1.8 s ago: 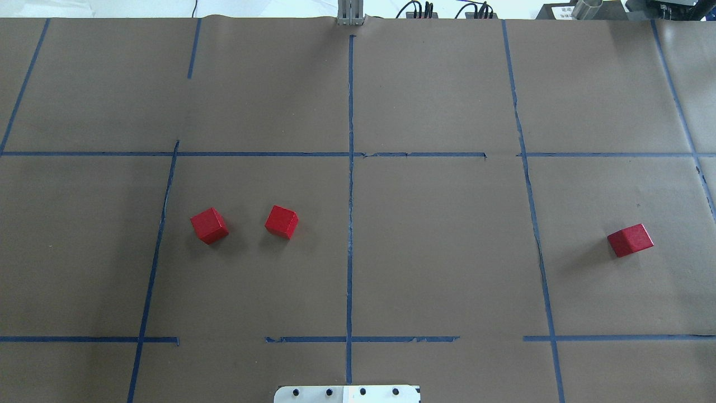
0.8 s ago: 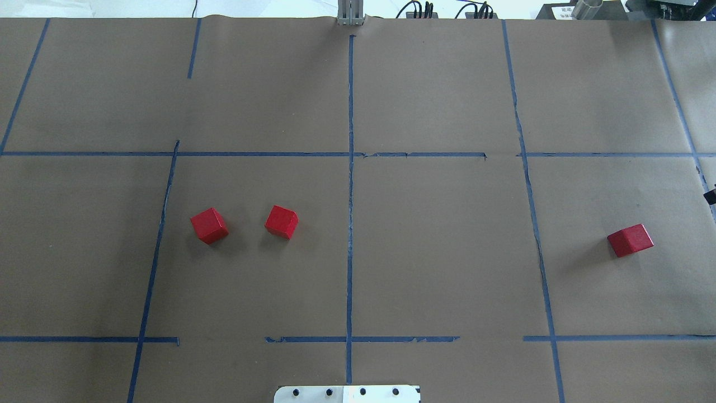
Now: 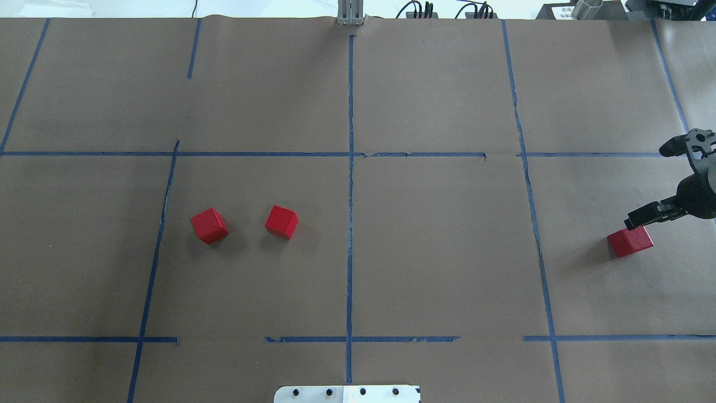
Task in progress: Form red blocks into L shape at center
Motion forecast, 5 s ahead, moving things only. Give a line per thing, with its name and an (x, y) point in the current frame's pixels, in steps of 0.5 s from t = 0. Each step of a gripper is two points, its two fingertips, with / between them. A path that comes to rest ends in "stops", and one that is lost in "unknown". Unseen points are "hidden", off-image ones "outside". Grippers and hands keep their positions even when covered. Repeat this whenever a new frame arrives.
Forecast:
red cube: (630, 240) (630, 240) (629, 240) (604, 222) (524, 206) (420, 205) (358, 219) (345, 226) stops
robot's right gripper: (625, 226)/(664, 217) (614, 245)/(651, 234) (611, 254)/(643, 243) (597, 243)/(619, 236) (512, 215)/(536, 211) (402, 214)/(428, 214) (338, 228)/(363, 229) (332, 238)/(356, 238) (334, 242)/(358, 242) (326, 238)/(362, 237) (333, 183)/(377, 185)

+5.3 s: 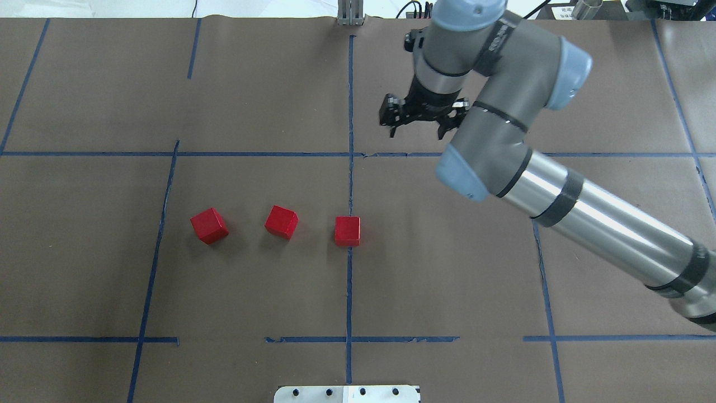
red cube: (282, 222) (282, 222) (282, 222) (282, 222) (282, 222) (282, 222) (282, 222) (282, 222) (283, 222) (291, 218) (315, 204)
robot's left gripper: outside outside outside outside (125, 159)/(161, 173) (229, 197)/(271, 204) (258, 208)/(298, 213) (263, 214)/(302, 220) (272, 216)/(301, 220) (280, 213)/(304, 216) (308, 197)/(332, 196)
robot's right gripper: (393, 136)/(437, 138) (539, 111)/(578, 103) (695, 151)/outside outside outside stops

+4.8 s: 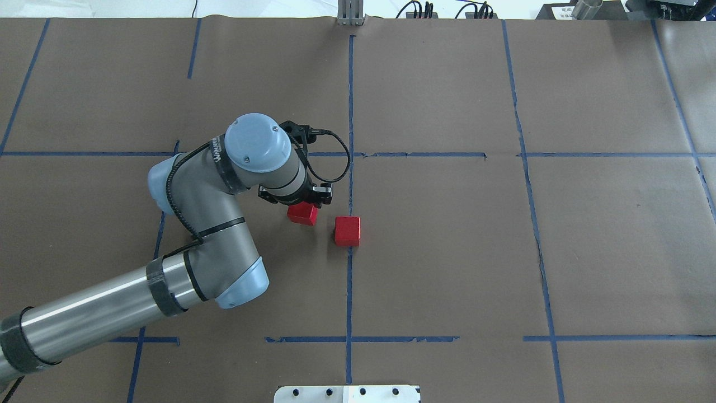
red cube: (303, 210) (338, 191) (346, 195) (348, 197) (347, 200) (348, 202) (348, 204) stops
robot's left gripper: (295, 204)/(319, 205) (327, 187)/(351, 185) (339, 188)/(363, 185) (335, 192)/(359, 189) (335, 194)/(359, 191) (336, 200)/(360, 197) (336, 202)/(359, 200) stops

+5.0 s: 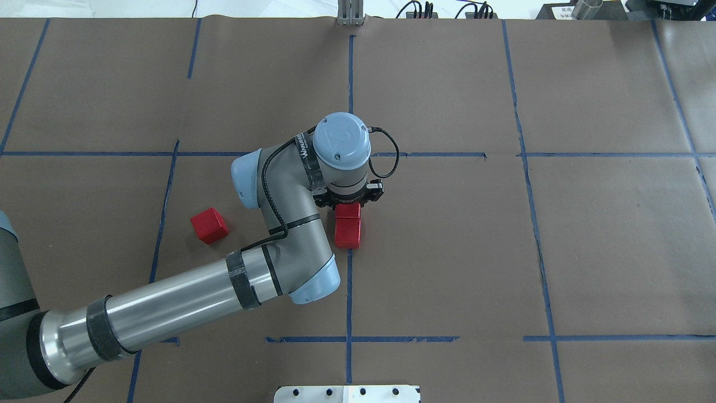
robot's left gripper: (337, 207)/(361, 204) (338, 209)/(362, 206) (338, 209)/(362, 206) (338, 209)/(362, 206) (337, 208)/(364, 206) (330, 204)/(372, 200) (258, 187)/(303, 186) (193, 196)/(239, 183) (183, 211)/(227, 192) (192, 223)/(233, 206) (193, 224)/(233, 208)

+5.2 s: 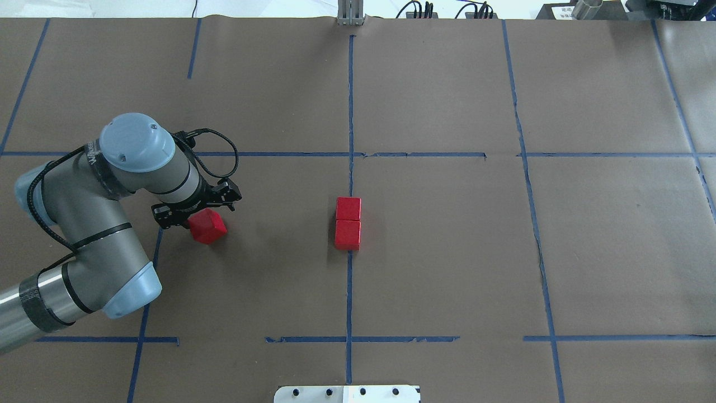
red cube: (207, 225) (210, 225) (213, 225) (213, 225) (214, 226) (214, 226) (214, 226) (214, 221) (237, 202) (272, 184) (301, 195)
robot's left gripper: (191, 225)/(231, 209) (191, 227)/(231, 210) (192, 226)/(233, 210) (190, 227)/(231, 211) (192, 235)/(232, 220) (197, 237)/(230, 224) (197, 235)/(229, 223) (200, 230)/(227, 220) (223, 208)/(244, 192) (268, 197)/(276, 174) (299, 211)/(302, 189)

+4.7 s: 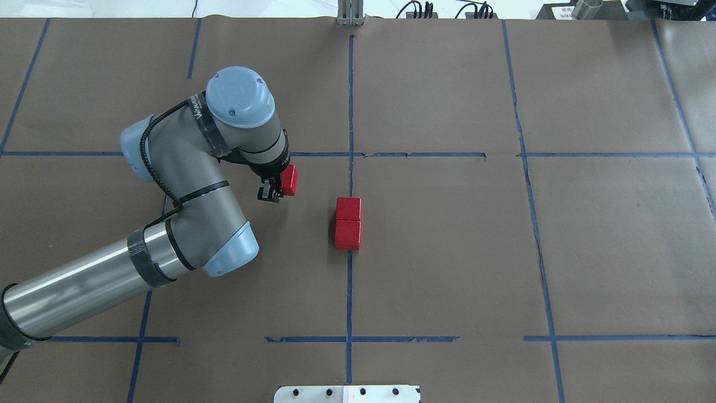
red cube: (284, 179) (309, 203) (319, 208) stops
robot's left gripper: (281, 197)/(286, 174) (305, 218)/(308, 196) (318, 225)/(321, 202) (319, 227)/(322, 204) (320, 226)/(322, 203) (320, 225)/(322, 203) (321, 225)/(323, 203) (322, 224)/(324, 202) (322, 227)/(327, 199) (316, 230)/(326, 191) (247, 231)/(278, 195)

